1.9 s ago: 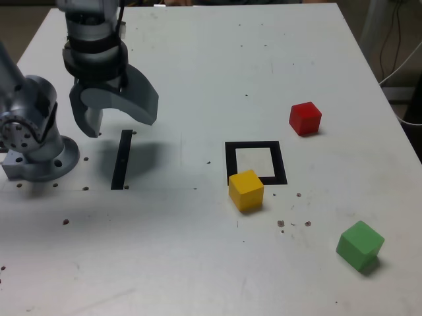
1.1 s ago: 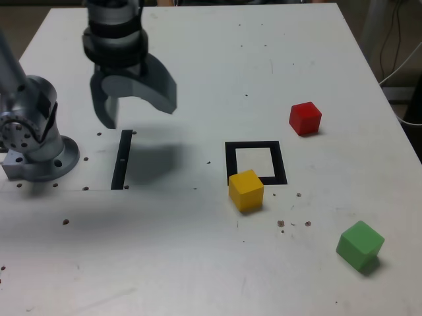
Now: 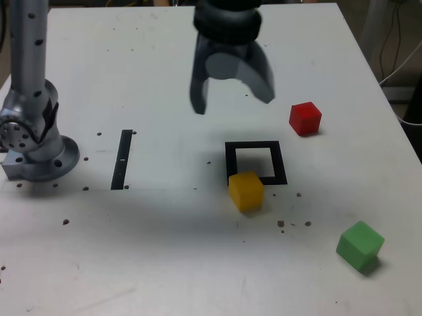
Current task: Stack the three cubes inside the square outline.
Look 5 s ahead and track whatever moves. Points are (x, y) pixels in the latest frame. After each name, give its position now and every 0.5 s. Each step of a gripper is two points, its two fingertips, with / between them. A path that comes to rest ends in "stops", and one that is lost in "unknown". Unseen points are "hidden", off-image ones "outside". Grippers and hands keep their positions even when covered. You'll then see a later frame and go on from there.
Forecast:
red cube: (305, 118) (305, 118) (305, 118) (305, 118) (304, 118) (303, 118) (302, 118) (263, 118) (243, 138) (251, 152) (258, 155)
gripper: (264, 116)/(204, 105) (315, 117)/(257, 111) (333, 118)/(281, 117) (331, 119)/(287, 119) (318, 126)/(287, 125) (314, 127)/(291, 127) (306, 129)/(293, 128) (264, 118)/(249, 115) (243, 150)/(229, 149) (254, 159)/(240, 159) (281, 166)/(244, 162)

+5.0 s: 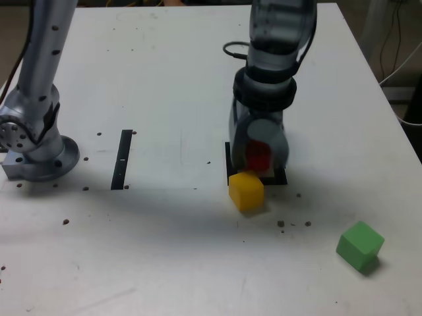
yellow cube: (246, 190) (246, 190) (246, 190) (246, 190) (246, 190) (247, 191) (247, 192) (255, 194) (248, 156) (247, 130) (254, 131)
gripper: (281, 166)/(244, 162) (291, 165)/(236, 161) (287, 140)/(225, 137) (292, 183)/(227, 184) (286, 206)/(228, 207) (270, 198)/(224, 198) (245, 205)/(223, 204) (253, 209)/(238, 209) (245, 196)/(233, 196) (248, 146)/(235, 145) (254, 133)/(242, 132)

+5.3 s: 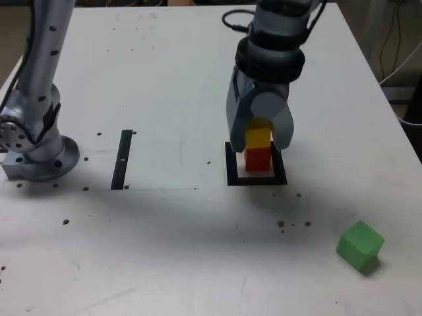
gripper: (256, 146)/(244, 145) (266, 154)/(247, 152) (281, 158)/(247, 154) (296, 152)/(239, 146) (290, 147)/(232, 142) (309, 147)/(241, 142) (329, 195)/(252, 184) (391, 228)/(307, 229) (386, 224)/(326, 235) (379, 229)/(326, 242) (383, 246)/(332, 259)

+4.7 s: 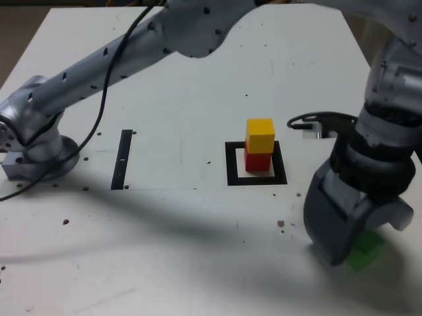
green cube: (360, 246) (360, 246) (360, 247) (353, 240) (316, 187) (255, 98) (255, 84) (260, 97) (262, 107) (263, 113) (265, 116)
gripper: (381, 237)/(327, 250) (375, 251)/(331, 262) (364, 258)/(337, 263) (348, 261)/(337, 262) (314, 208)/(299, 206) (251, 116)/(237, 114) (257, 99)/(244, 97) (262, 112)/(249, 110) (264, 121)/(252, 119) (269, 128)/(254, 126) (282, 134)/(250, 130)

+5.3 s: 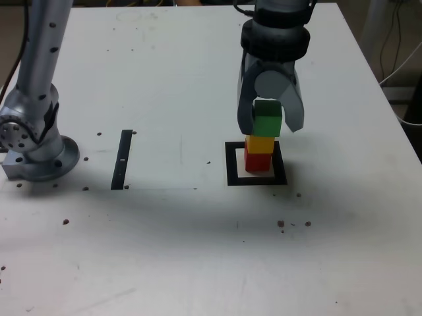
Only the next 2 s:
gripper: (311, 134)/(251, 127) (302, 134)/(242, 126) (291, 92)/(222, 90) (203, 98)/(138, 86) (164, 127)/(106, 113)

